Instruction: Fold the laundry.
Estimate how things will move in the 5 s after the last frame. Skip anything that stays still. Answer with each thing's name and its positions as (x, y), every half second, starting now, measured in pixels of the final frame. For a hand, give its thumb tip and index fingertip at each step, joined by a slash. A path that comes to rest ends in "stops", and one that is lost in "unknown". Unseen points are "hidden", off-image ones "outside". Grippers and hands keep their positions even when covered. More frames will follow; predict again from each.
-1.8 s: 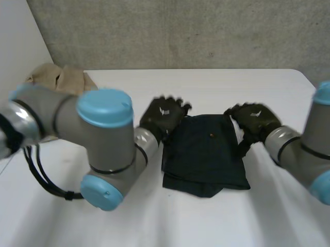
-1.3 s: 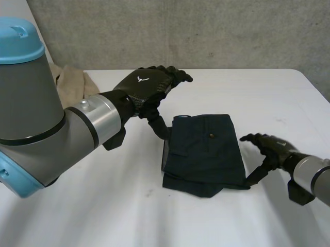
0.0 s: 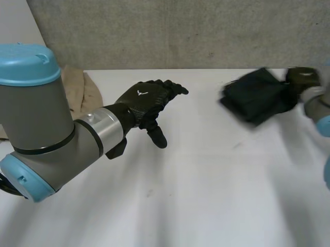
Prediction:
dark folded shorts: (257, 96) (303, 101) stops
tan shorts: (60, 104) (60, 104) (60, 104) (60, 104) (60, 104) (76, 109) (92, 113) (128, 138) (164, 163) (190, 172) (200, 156)
left robot hand: (163, 146)/(187, 93) (163, 149)/(187, 96) (157, 141)/(179, 86) (127, 124)/(145, 74) (72, 122)/(85, 89) (102, 116)/(115, 91) (132, 109)/(145, 93) (132, 120)/(144, 103) (132, 130)/(144, 113) (131, 142)/(143, 119) (127, 154)/(139, 120)
right robot hand: (287, 105)/(283, 91) outside outside outside (218, 183)/(193, 137) (233, 174)/(211, 127) (248, 165)/(229, 116) (243, 191)/(223, 145) (239, 217)/(216, 173) (237, 215)/(215, 173) (240, 172)/(221, 128)

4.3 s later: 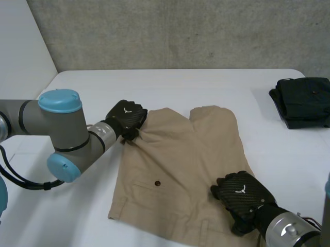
tan shorts: (186, 179) (196, 162) (206, 146) (209, 142) (209, 140) (169, 105) (92, 134) (95, 138) (103, 143) (109, 137) (113, 142)
left robot hand: (133, 137)/(144, 119) (128, 149)/(141, 120) (124, 161)/(137, 120) (124, 166)/(133, 138) (120, 146)/(128, 125) (93, 47)/(103, 34) (101, 48)/(109, 29) (120, 35)/(125, 16) (125, 44)/(130, 24) (119, 36)/(125, 16) (117, 43)/(123, 22)
right robot hand: (236, 232)/(212, 190) (239, 189)/(218, 146) (242, 146)/(224, 102) (233, 178)/(216, 135) (220, 181)/(211, 154) (244, 101)/(235, 89) (232, 139)/(218, 105) (216, 169)/(203, 133) (153, 196)/(152, 161) (167, 146)/(162, 135) (177, 160)/(168, 136)

